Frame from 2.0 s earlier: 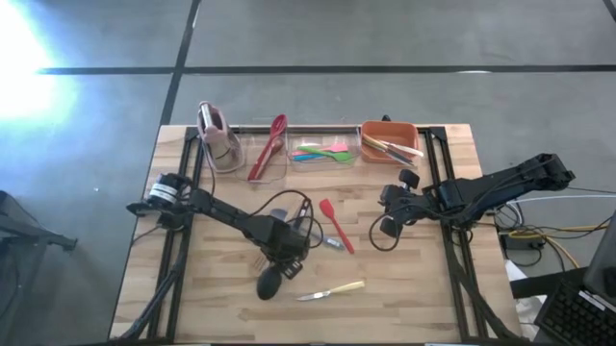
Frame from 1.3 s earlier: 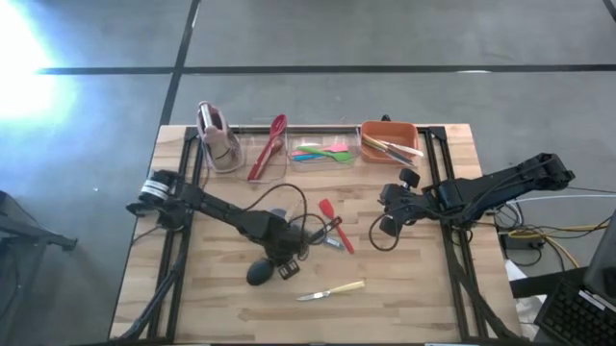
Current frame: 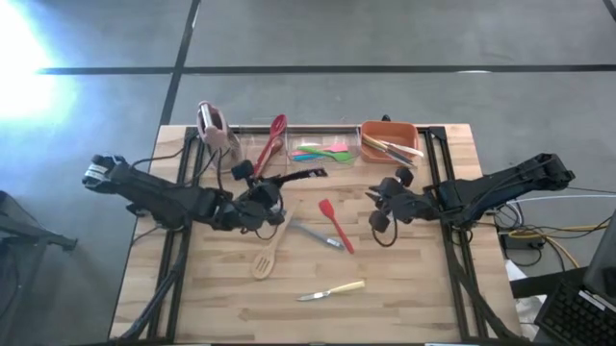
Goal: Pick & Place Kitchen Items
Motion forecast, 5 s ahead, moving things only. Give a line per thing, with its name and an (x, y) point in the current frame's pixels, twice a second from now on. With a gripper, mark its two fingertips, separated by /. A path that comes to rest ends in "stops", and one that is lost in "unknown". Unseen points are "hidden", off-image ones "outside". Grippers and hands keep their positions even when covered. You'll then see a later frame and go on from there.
black serving spoon: (276, 178) (279, 186) (279, 193) (280, 193) (282, 191) (286, 189) (294, 184) (300, 181) (301, 182) (300, 172) (297, 165)
robot's left gripper: (280, 176)/(283, 180) (276, 173)/(277, 177) (275, 182)/(275, 184) (276, 179)/(275, 181) (277, 178)/(276, 180) (281, 173)/(281, 176) (295, 171)/(293, 173) (299, 170)/(297, 172) (298, 169)/(296, 175) (289, 160)/(288, 171) (279, 142)/(286, 160)
robot's right gripper: (367, 193)/(369, 189) (349, 194)/(351, 190) (339, 196)/(338, 192) (317, 203)/(317, 197) (307, 212)/(308, 203) (312, 217)/(314, 205) (312, 215)/(315, 204) (317, 210)/(318, 207) (321, 202)/(321, 202) (328, 190)/(328, 190) (329, 187)/(329, 187)

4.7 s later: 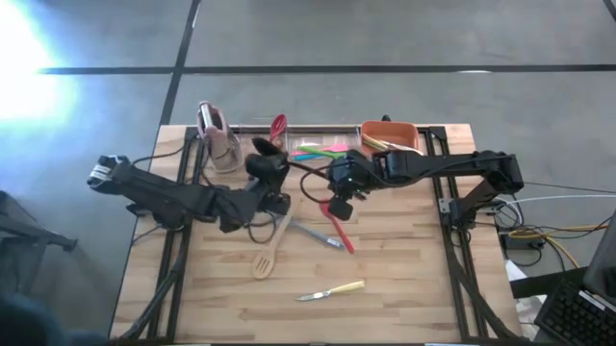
black serving spoon: (299, 166) (296, 164) (290, 156) (286, 152) (289, 162) (291, 170) (290, 171) (289, 172) (286, 173) (276, 155) (269, 110)
robot's left gripper: (286, 152)/(288, 165) (281, 149)/(287, 166) (270, 172)/(278, 194) (261, 182)/(267, 203) (259, 178)/(260, 199) (289, 167)/(288, 189) (314, 167)/(312, 189) (313, 178)/(313, 180) (312, 180)/(312, 182) (291, 157)/(291, 159) (272, 122)/(273, 123)
robot's right gripper: (329, 188)/(329, 188) (326, 187)/(326, 187) (327, 172)/(327, 172) (322, 169)/(322, 169) (311, 187)/(311, 187) (311, 193)/(312, 193) (312, 195)/(312, 195) (312, 196)/(312, 196) (319, 197)/(319, 194) (344, 201)/(345, 193) (346, 193)/(348, 188)

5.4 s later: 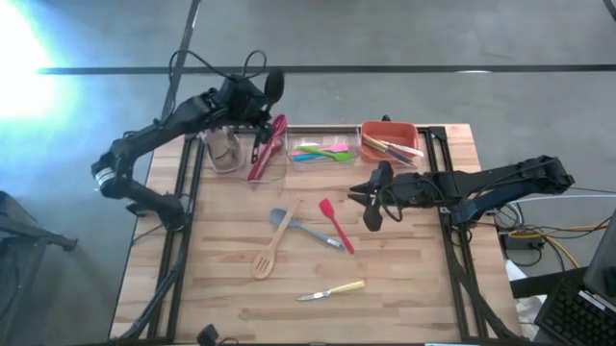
black serving spoon: (268, 109) (275, 118) (274, 122) (273, 126) (272, 129) stops
robot's left gripper: (268, 115)/(269, 116) (273, 126)/(274, 127) (268, 129)/(269, 130) (268, 132)/(268, 133) (269, 136)/(270, 137) (269, 135)/(271, 136) (267, 127)/(273, 132) (257, 126)/(263, 131) (262, 137)/(265, 142) (273, 168)/(275, 174) (287, 188)/(288, 195)

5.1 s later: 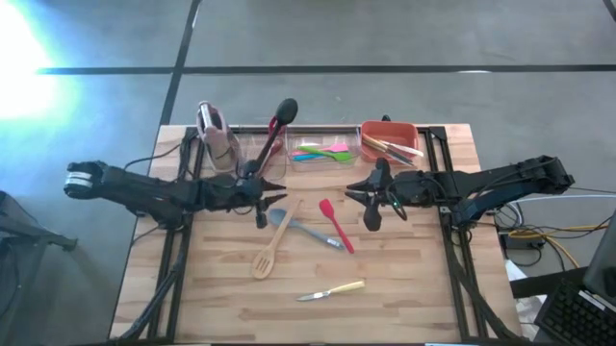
robot's right gripper: (345, 194)/(347, 188) (346, 201)/(349, 191) (336, 204)/(341, 191) (335, 219)/(339, 205) (350, 266)/(352, 250) (348, 297)/(349, 282) (359, 300)/(359, 285) (360, 300)/(362, 285) (360, 302)/(362, 287) (360, 298)/(362, 284) (363, 295)/(364, 291)

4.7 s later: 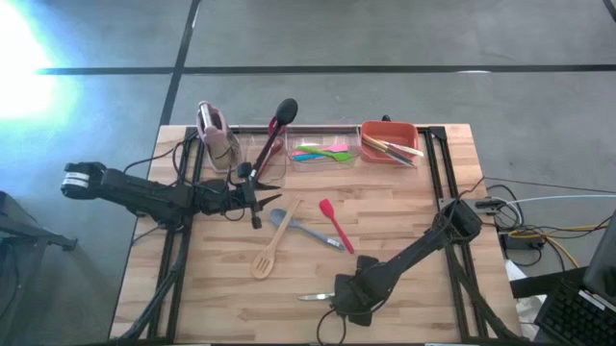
knife with cream handle: (333, 295) (334, 291) (335, 287) (336, 283) (336, 273) (337, 263) (334, 256) (333, 255) (329, 249) (326, 242) (325, 239)
robot's left gripper: (281, 187)/(282, 193) (281, 187)/(282, 193) (284, 214)/(283, 220) (296, 236)/(294, 242) (299, 242)/(297, 247) (300, 246)/(297, 253) (306, 246)/(301, 256) (304, 245)/(300, 254) (300, 247)/(296, 255) (299, 248)/(296, 254) (298, 249)/(298, 249)
robot's right gripper: (361, 297)/(362, 286) (363, 296)/(364, 292) (363, 295)/(363, 291) (362, 283)/(362, 280) (362, 270)/(363, 267) (363, 265)/(363, 262) (363, 260)/(363, 257) (359, 257)/(359, 253) (353, 250)/(353, 246) (350, 238)/(350, 235) (349, 238)/(349, 235)

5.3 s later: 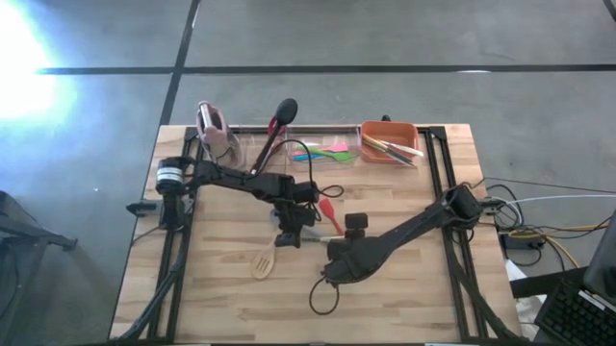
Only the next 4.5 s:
knife with cream handle: (325, 239) (325, 240) (323, 253) stops
robot's right gripper: (350, 239)/(350, 233) (354, 228)/(358, 213) (379, 224)/(388, 210) (372, 234)/(380, 221) (351, 273)/(356, 261) (343, 270)/(346, 258) (337, 263)/(340, 252) (333, 260)/(336, 249) (326, 267)/(328, 256) (329, 263)/(329, 262)

